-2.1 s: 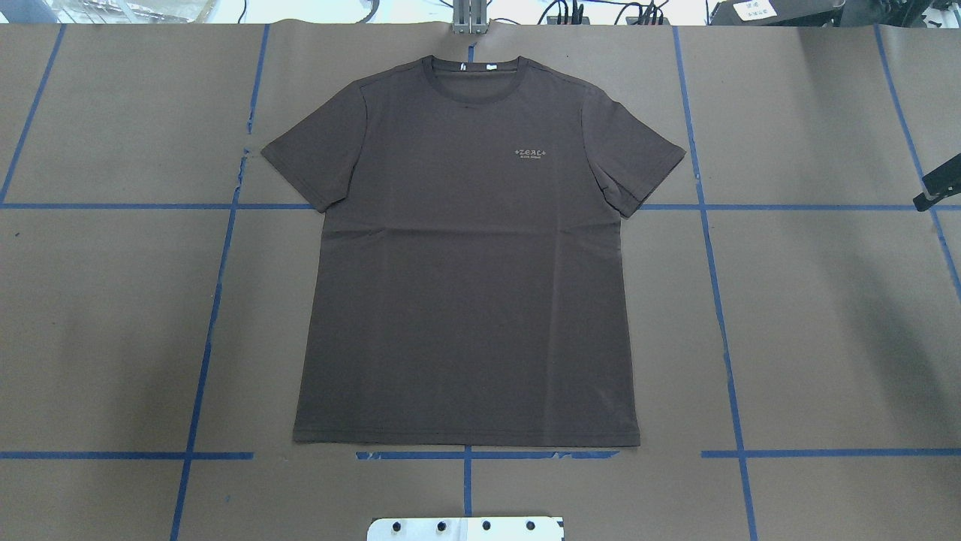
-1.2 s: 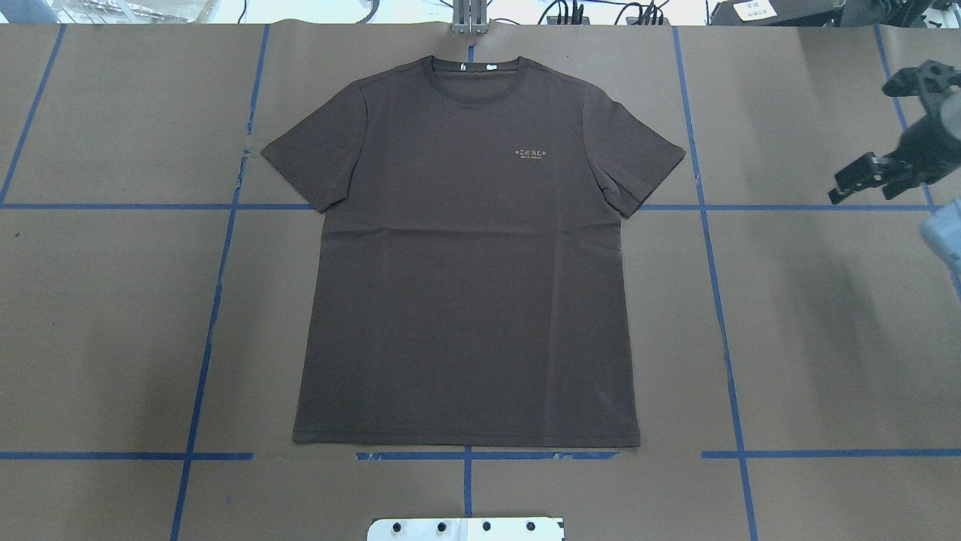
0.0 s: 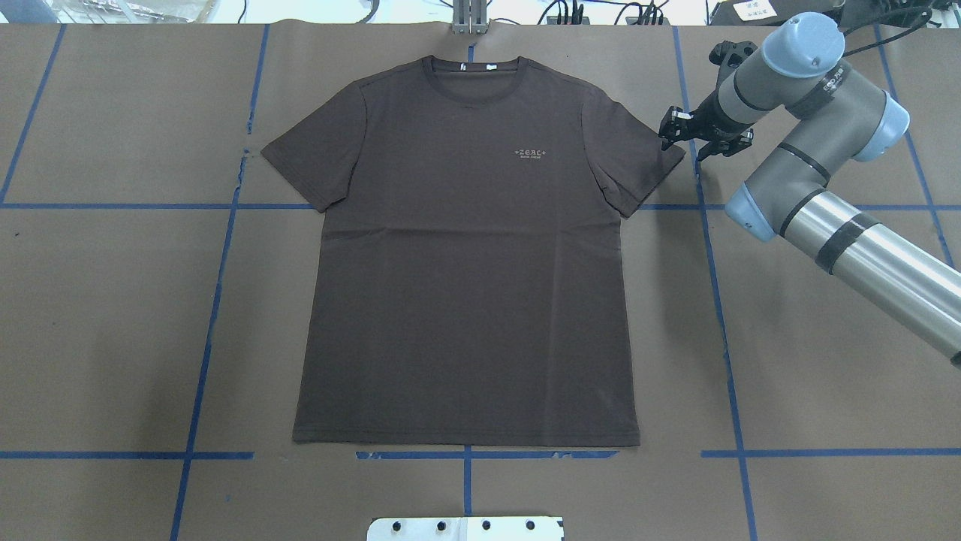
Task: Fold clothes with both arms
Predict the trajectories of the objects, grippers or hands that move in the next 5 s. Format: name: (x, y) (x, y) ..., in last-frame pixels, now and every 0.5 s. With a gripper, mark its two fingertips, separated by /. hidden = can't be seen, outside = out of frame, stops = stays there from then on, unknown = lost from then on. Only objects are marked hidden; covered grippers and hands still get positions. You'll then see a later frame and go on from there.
robot's left gripper: outside outside outside outside outside outside/(29, 196) (166, 161)/(211, 162) (224, 147)/(265, 146) (253, 154)/(281, 153) (260, 160)/(286, 160) (279, 156)/(281, 156)
robot's right gripper: (662, 147)/(698, 157) (668, 150)/(682, 154) (645, 146)/(645, 146) (571, 134)/(572, 134) (535, 127)/(551, 131) (528, 145)/(574, 159) (586, 175)/(634, 191) (622, 195)/(669, 210) (622, 199)/(669, 214) stops

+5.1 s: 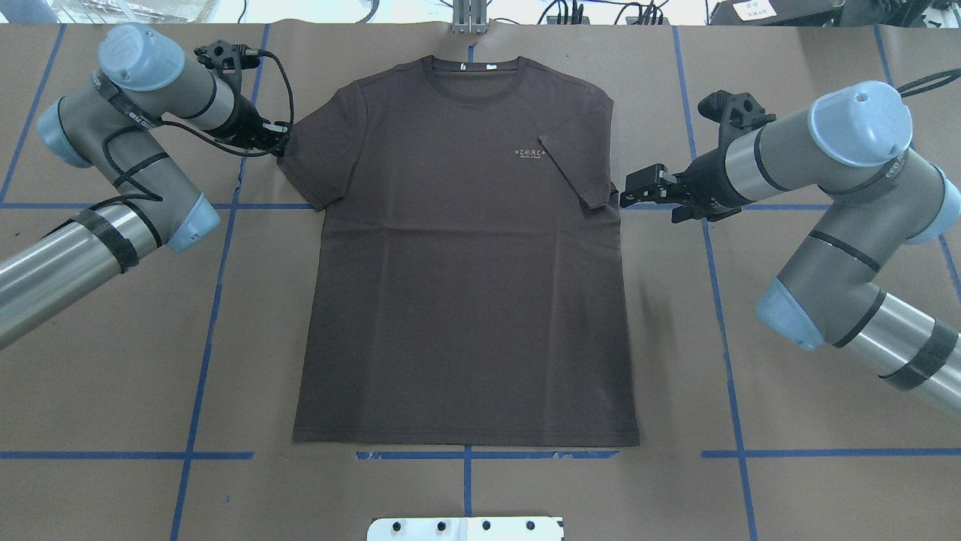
robot's left gripper: (283, 152)/(284, 152) (310, 131)/(311, 131) (373, 148)/(374, 148) (394, 161)/(411, 157) (393, 186)/(434, 172) (358, 227)/(397, 212) (352, 233)/(395, 215) stops
robot's right gripper: (622, 203)/(669, 217) (622, 203)/(670, 217) (623, 203)/(671, 217) (623, 204)/(671, 218) (608, 225)/(654, 249) (587, 328)/(639, 355) (602, 407)/(651, 438) (620, 431)/(661, 459) (623, 438)/(650, 456) (624, 438)/(651, 456) (635, 442)/(640, 446)

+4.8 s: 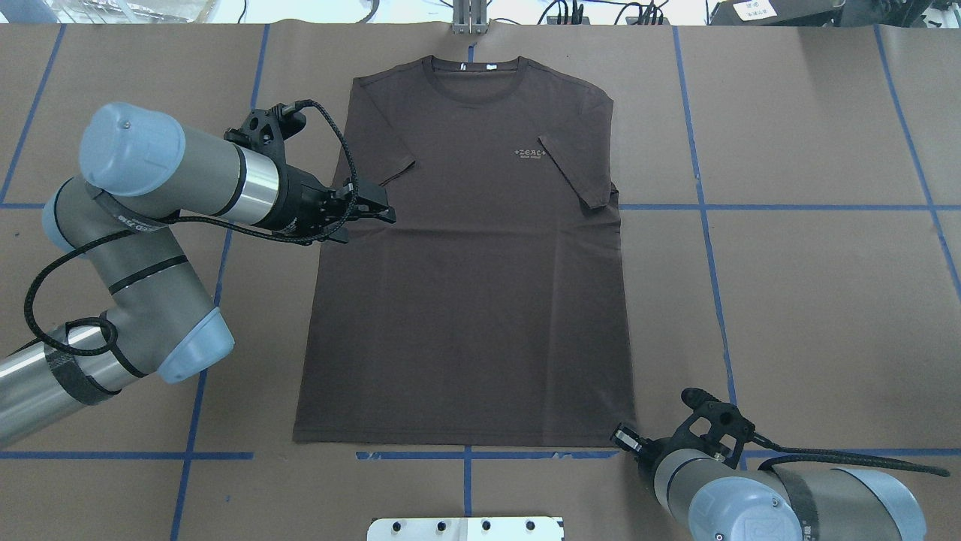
dark brown T-shirt: (470, 257) (470, 257) (470, 257) (470, 257) (470, 257) (470, 257) (470, 257) (470, 257) (468, 262) (467, 270) (466, 277)
robot's left gripper: (350, 234)/(393, 216) (350, 240)/(393, 221) (332, 344)/(377, 324) (306, 408)/(349, 386) (294, 418)/(333, 397) (288, 430)/(326, 411) (292, 437)/(324, 420) (292, 438)/(322, 423) (295, 437)/(313, 428) (307, 444)/(309, 444) (320, 457)/(322, 457)
robot's right gripper: (629, 439)/(646, 451) (631, 440)/(632, 440) (629, 431)/(629, 431) stops

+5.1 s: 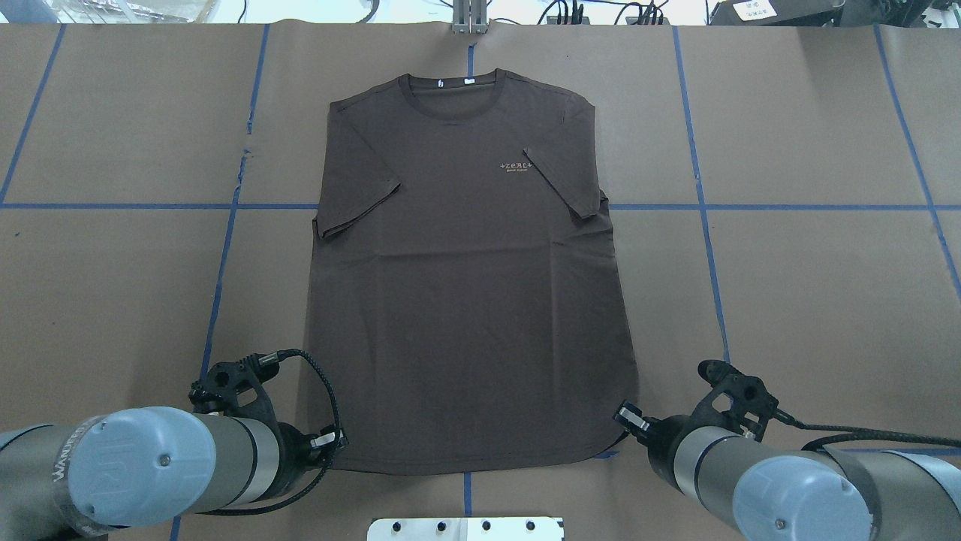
dark brown T-shirt: (466, 278) (466, 254) (467, 209) (466, 184) (465, 175) stops
robot's left gripper: (325, 453)/(326, 452) (338, 342)/(340, 341) (343, 212)/(345, 212) (312, 116)/(313, 116) (314, 98)/(318, 96) (319, 97)/(327, 94) (317, 101)/(331, 96) (333, 121)/(351, 114) (333, 126)/(351, 118) stops
robot's right gripper: (630, 422)/(630, 423) (597, 318)/(597, 318) (598, 213)/(599, 214) (612, 140)/(612, 141) (610, 119)/(611, 120) (606, 116)/(606, 116) (596, 108)/(604, 113) (592, 173)/(619, 190) (590, 233)/(621, 253) (584, 221)/(613, 239) (595, 221)/(602, 226)

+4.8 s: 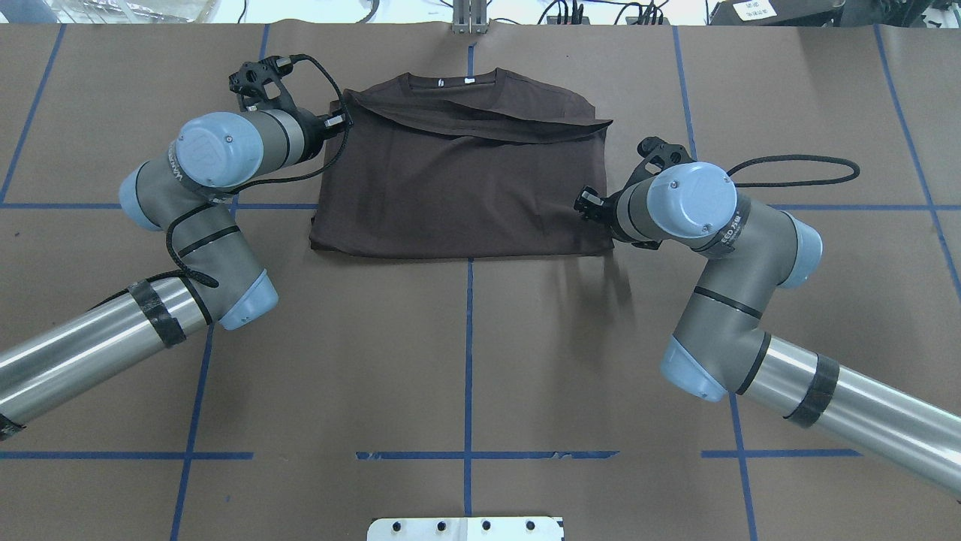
dark brown T-shirt: (464, 171) (472, 186) (521, 267) (547, 330) (550, 344) (550, 344) (550, 344) (550, 344) (548, 343) (513, 314) (470, 261)
robot's left gripper: (329, 132)/(347, 124) (333, 131)/(351, 124) (347, 135)/(365, 127) (375, 154)/(395, 145) (373, 219)/(396, 203) (354, 293)/(382, 278) (353, 325)/(382, 311) (367, 329)/(393, 317) (376, 315)/(383, 312) (351, 239)/(352, 239) (367, 124)/(368, 124)
robot's right gripper: (589, 216)/(611, 229) (596, 239)/(597, 239) (628, 359)/(629, 360) (643, 486)/(651, 489) (636, 412)/(687, 441) (639, 335)/(690, 371) (636, 325)/(686, 360) stops

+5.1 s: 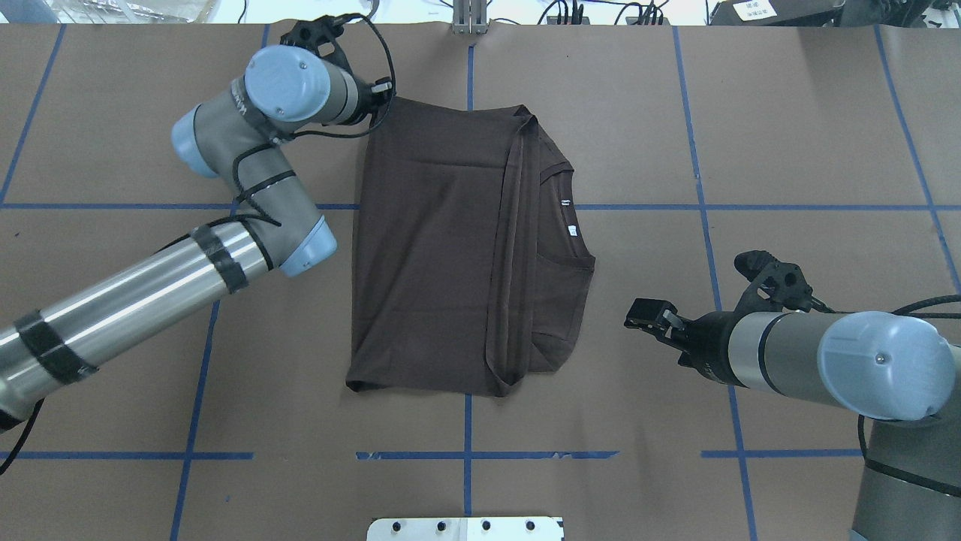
robot's left gripper: (373, 107)/(373, 107) (366, 104)/(390, 92) (317, 149)/(347, 134) (312, 155)/(341, 140) (312, 157)/(342, 143) (313, 158)/(342, 144) (313, 159)/(343, 144) (314, 158)/(344, 143) (318, 163)/(347, 148) (321, 168)/(351, 152) (323, 169)/(353, 154)
robot's right gripper: (629, 321)/(679, 356) (589, 312)/(637, 345) (508, 318)/(565, 336) (488, 348)/(528, 339) (475, 358)/(502, 345) (465, 367)/(490, 355) (477, 372)/(491, 365) (494, 368)/(494, 368) (519, 357)/(519, 357) (551, 376)/(551, 376) (567, 376)/(582, 368)

